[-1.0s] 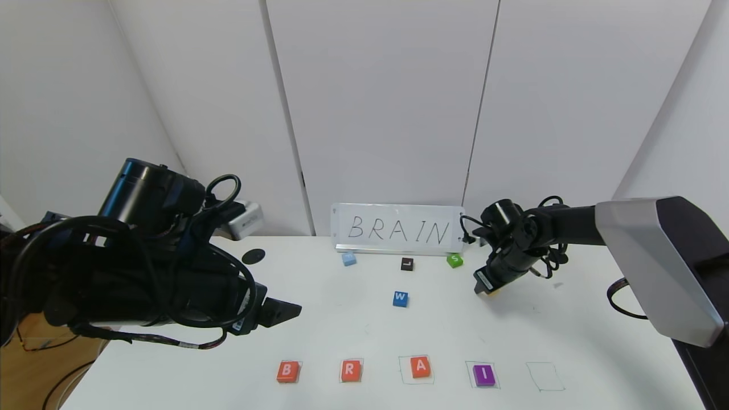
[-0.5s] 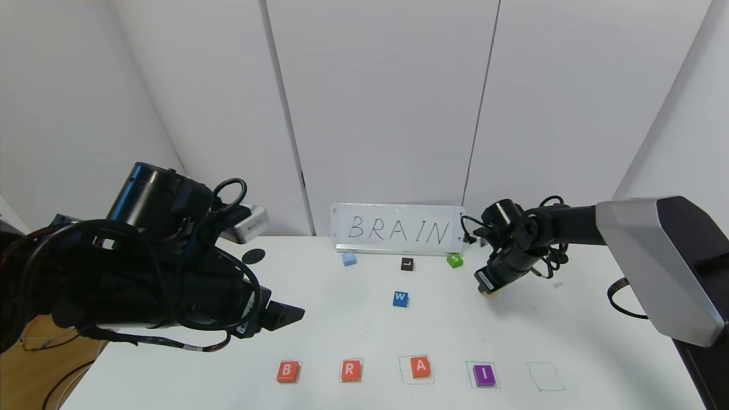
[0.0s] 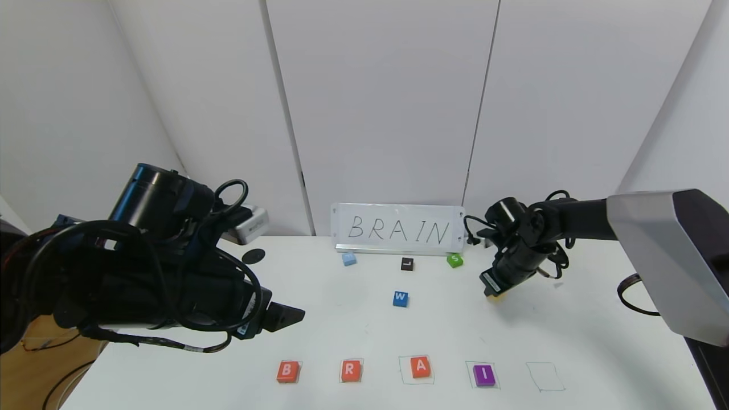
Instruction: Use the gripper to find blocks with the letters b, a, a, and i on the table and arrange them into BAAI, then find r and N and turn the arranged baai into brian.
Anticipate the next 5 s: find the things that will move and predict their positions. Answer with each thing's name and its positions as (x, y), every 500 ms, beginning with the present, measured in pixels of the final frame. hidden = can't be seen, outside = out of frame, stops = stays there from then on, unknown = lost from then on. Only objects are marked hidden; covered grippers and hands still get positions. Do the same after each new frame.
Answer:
yellow letter N block: (497, 294) (507, 303) (515, 319) (536, 333) (544, 342) (549, 352) (548, 361) (549, 370) stops
robot's left gripper: (265, 303) (268, 307) (270, 311) (270, 314) (272, 318) (274, 324) (275, 327) (277, 331) stops
robot's right gripper: (497, 292) (508, 300) (518, 317) (542, 337) (547, 345) (556, 358) (556, 366) (555, 374) (555, 380) (554, 381) (560, 377)

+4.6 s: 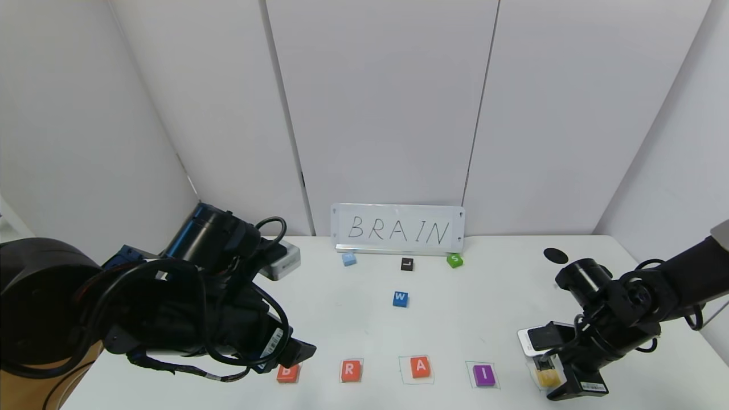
robot's left gripper: (279, 334) (280, 333) (269, 319) (220, 282) (141, 272) (43, 296) outside stops
robot's right gripper: (554, 380) (559, 374) (559, 362) (591, 290) (675, 254) outside outside stops

